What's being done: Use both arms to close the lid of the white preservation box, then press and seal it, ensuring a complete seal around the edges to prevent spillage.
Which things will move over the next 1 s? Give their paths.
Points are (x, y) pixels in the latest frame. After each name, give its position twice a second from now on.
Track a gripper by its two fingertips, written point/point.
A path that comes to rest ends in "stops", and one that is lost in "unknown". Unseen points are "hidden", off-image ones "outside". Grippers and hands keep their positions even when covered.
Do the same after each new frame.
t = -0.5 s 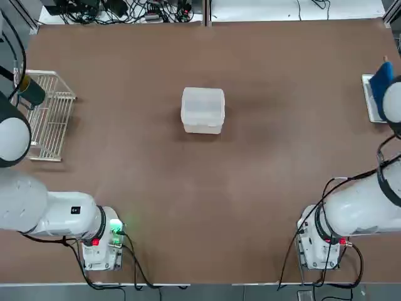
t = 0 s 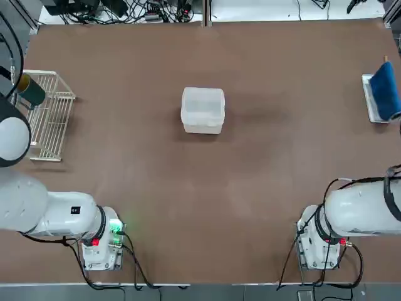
right gripper: (348, 13)/(380, 2) (328, 9)/(352, 13) (335, 4)/(360, 8)

